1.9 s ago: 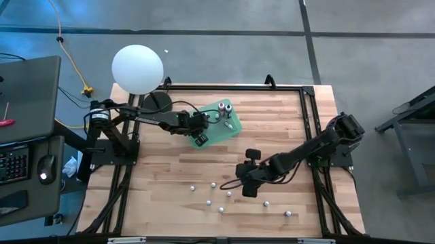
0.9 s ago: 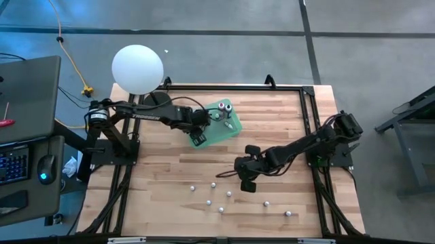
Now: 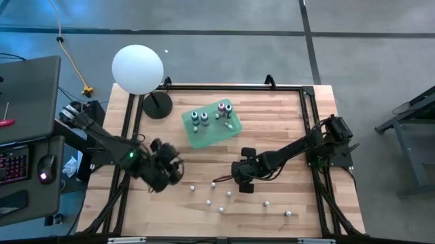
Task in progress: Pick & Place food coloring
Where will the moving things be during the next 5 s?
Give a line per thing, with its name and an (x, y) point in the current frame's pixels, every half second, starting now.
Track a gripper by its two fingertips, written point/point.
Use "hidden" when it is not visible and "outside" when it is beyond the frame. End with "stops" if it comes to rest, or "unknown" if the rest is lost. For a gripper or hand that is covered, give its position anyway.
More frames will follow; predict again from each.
robot's right gripper: (239, 172)/(239, 169) (225, 163)/(226, 161) (219, 125)/(220, 122) (225, 120)/(227, 116) (230, 132)/(231, 127) (230, 189)/(228, 184) (229, 195)/(227, 191) (221, 169)/(221, 166) (219, 123)/(220, 120) (221, 122)/(222, 117) (241, 160)/(239, 154)

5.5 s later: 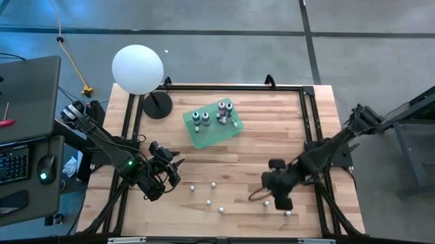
robot's right gripper: (269, 194)/(268, 187) (265, 209)/(264, 203) (266, 208)/(265, 202) (266, 206)/(265, 204) (258, 198)/(258, 197) (281, 196)/(281, 189) (288, 197)/(288, 191) (277, 191)/(276, 188) (216, 142)/(216, 138) (218, 130)/(218, 126) (219, 136)/(218, 128)

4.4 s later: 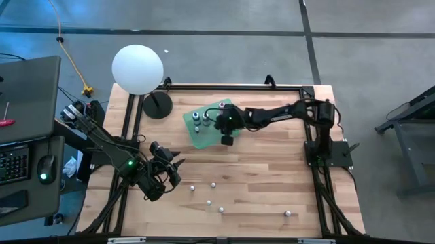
small food coloring bottle: (287, 213) (287, 213) (287, 213) hidden hidden hidden hidden hidden hidden (228, 133) (228, 133)
robot's left gripper: (181, 153)/(185, 159) (181, 152)/(185, 158) (181, 154)/(185, 159) (181, 154)/(185, 159) (185, 155)/(188, 161) (184, 155)/(188, 161) (184, 155)/(188, 161) (185, 155)/(188, 162) (185, 157)/(188, 163) (185, 161)/(188, 167) (190, 172)/(192, 178)
robot's right gripper: (218, 130)/(218, 127) (216, 132)/(216, 125) (248, 174)/(247, 167) (285, 211)/(285, 203) (288, 214)/(290, 207) (283, 207)/(283, 205) (253, 183)/(253, 180) (228, 132)/(228, 129) (233, 124)/(234, 119) (229, 129)/(229, 123) (240, 147)/(240, 142)

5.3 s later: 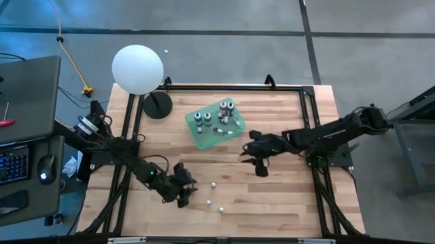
small food coloring bottle: (192, 188) (192, 188) (198, 163) (203, 139) (204, 138) (204, 138) hidden (204, 138) (204, 138) (204, 138) hidden
small food coloring bottle: (213, 185) (213, 185) (213, 185) (213, 185) (213, 185) (213, 185) (213, 185) (213, 185) (213, 185) (217, 165) hidden
robot's left gripper: (197, 183)/(198, 189) (194, 185)/(195, 190) (201, 164)/(202, 167) (204, 131)/(206, 133) (204, 133)/(206, 135) (206, 132)/(209, 136) (216, 153)/(217, 158) (216, 177)/(216, 183) (215, 178)/(215, 185) (218, 165)/(218, 166) (215, 133)/(217, 135)
robot's right gripper: (241, 161)/(241, 156) (243, 166)/(242, 161) (243, 164)/(242, 159) (242, 161)/(242, 155) (242, 161)/(242, 155) (237, 166)/(237, 160) (233, 180)/(231, 175) (231, 177)/(230, 172) stops

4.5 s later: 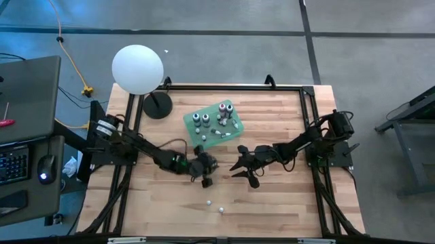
small food coloring bottle: (217, 165) hidden hidden hidden hidden (211, 136) stops
small food coloring bottle: (221, 210) (221, 210) (221, 210) (221, 210) (217, 197) (214, 189) hidden hidden (215, 140) stops
robot's left gripper: (218, 165)/(218, 166) (215, 133)/(217, 135) (212, 134)/(213, 136) (217, 128)/(220, 134) (207, 128)/(209, 134) (193, 147)/(194, 150) (194, 152)/(195, 156) (198, 158)/(199, 162) (208, 182)/(207, 186) (210, 198)/(207, 205) (212, 199)/(210, 206)
robot's right gripper: (231, 176)/(230, 171) (231, 175)/(229, 169) (229, 200)/(225, 195) (222, 216)/(218, 212) (221, 216)/(219, 214) (205, 160)/(204, 156) (211, 132)/(212, 129) (211, 134)/(212, 128) (225, 123)/(227, 116) (240, 139)/(242, 133) (239, 153)/(241, 147)

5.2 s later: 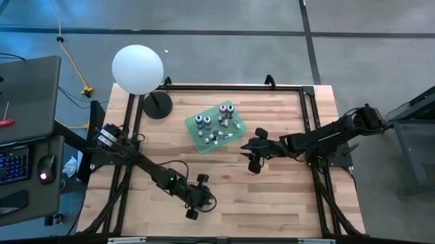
small food coloring bottle: (209, 202) (211, 175) (213, 148) hidden (203, 135) stops
robot's left gripper: (212, 200)/(211, 203) (209, 160)/(210, 163) (205, 133)/(207, 136) (203, 131)/(205, 133) (202, 133)/(205, 137) (169, 125)/(172, 130) (170, 139)/(171, 145) (169, 138)/(170, 144) (170, 144)/(170, 150) stops
robot's right gripper: (241, 153)/(242, 148) (239, 153)/(240, 147) (239, 153)/(240, 147) (239, 153)/(240, 147) (239, 153)/(240, 147) (264, 140)/(265, 134) (270, 144)/(270, 137) (275, 142)/(275, 135) stops

